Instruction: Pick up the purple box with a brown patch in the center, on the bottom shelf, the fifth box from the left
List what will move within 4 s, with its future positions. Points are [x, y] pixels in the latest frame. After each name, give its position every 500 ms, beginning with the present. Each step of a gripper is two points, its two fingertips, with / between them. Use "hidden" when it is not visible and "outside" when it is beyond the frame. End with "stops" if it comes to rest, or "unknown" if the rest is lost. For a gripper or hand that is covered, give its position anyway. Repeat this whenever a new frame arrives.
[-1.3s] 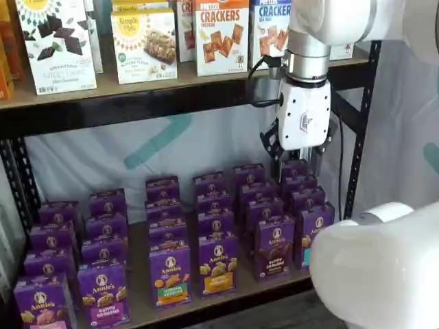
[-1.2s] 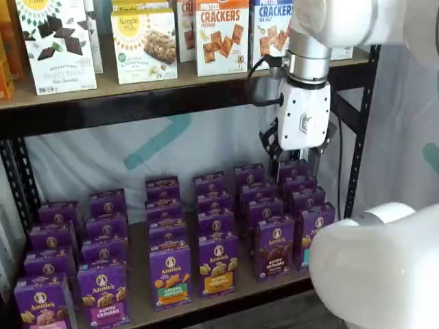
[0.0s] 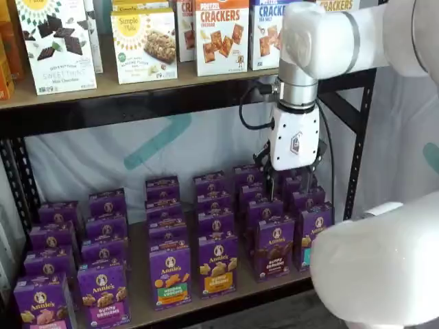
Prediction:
white robot gripper with black fingers: [272, 202]/[307, 195] [263, 214]/[298, 208] [259, 224]/[294, 218] [257, 238]/[292, 231] [256, 244]/[290, 237] [258, 242]/[291, 236] [262, 237]/[293, 231] [262, 233]/[292, 227] [261, 230]/[289, 224]

